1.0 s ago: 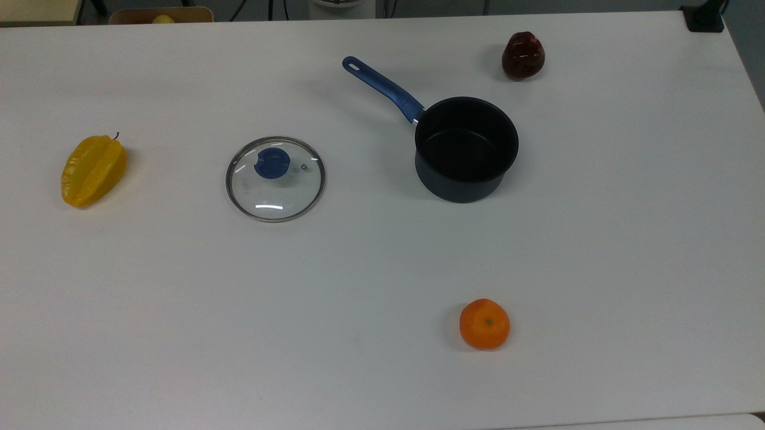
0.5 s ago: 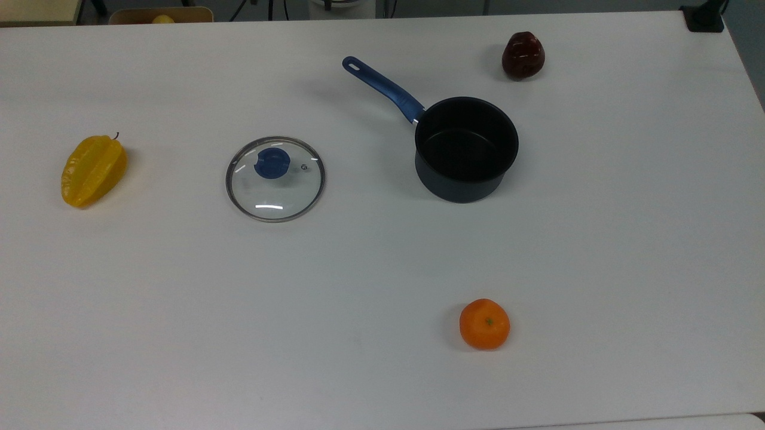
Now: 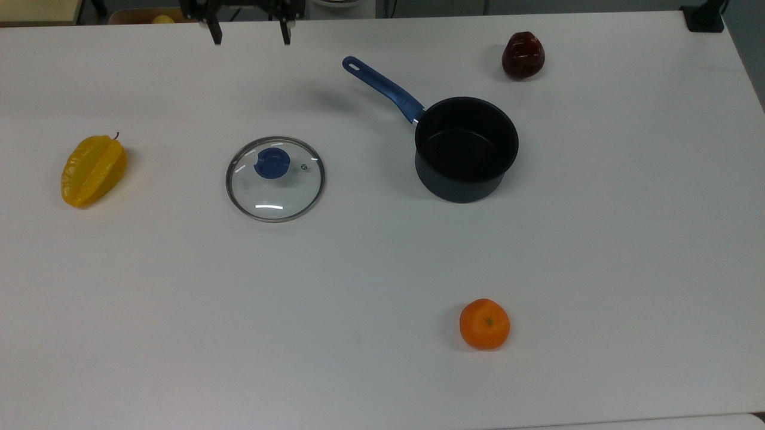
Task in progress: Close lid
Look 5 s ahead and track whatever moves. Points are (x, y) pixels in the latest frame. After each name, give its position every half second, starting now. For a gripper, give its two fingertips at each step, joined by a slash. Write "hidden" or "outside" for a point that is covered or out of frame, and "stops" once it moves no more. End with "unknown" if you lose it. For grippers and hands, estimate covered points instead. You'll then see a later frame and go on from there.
glass lid with blue knob: (275, 178) (275, 178) (275, 178) (274, 178) (273, 179) (271, 180) (262, 184) (311, 170) (422, 144) (466, 137) (468, 138)
gripper: (222, 41)/(284, 41) (235, 101)/(290, 102) (242, 140)/(294, 142) (244, 161)/(294, 163) (251, 170)/(286, 171) (251, 170)/(285, 172) (240, 172)/(276, 176) (282, 158)/(321, 160) (405, 129)/(445, 129) (457, 124)/(495, 123) (456, 127)/(493, 127)

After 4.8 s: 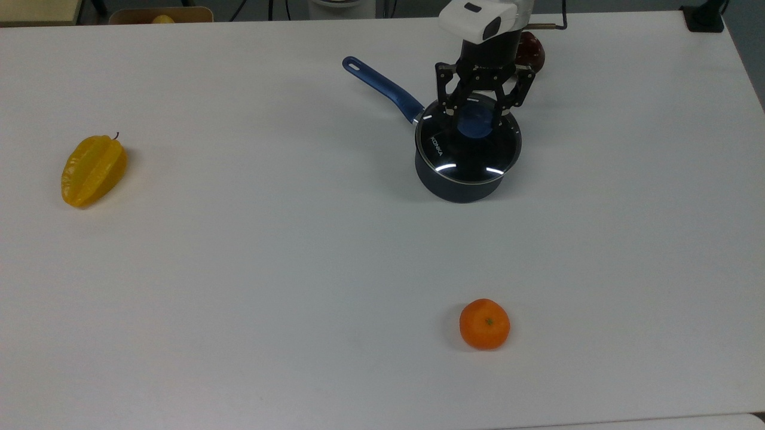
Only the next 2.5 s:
gripper: (458, 126)/(494, 126) (454, 125)/(490, 126) (452, 123)/(489, 125) (446, 115)/(500, 118) (393, 79)/(455, 86) (272, 41)/(338, 43)

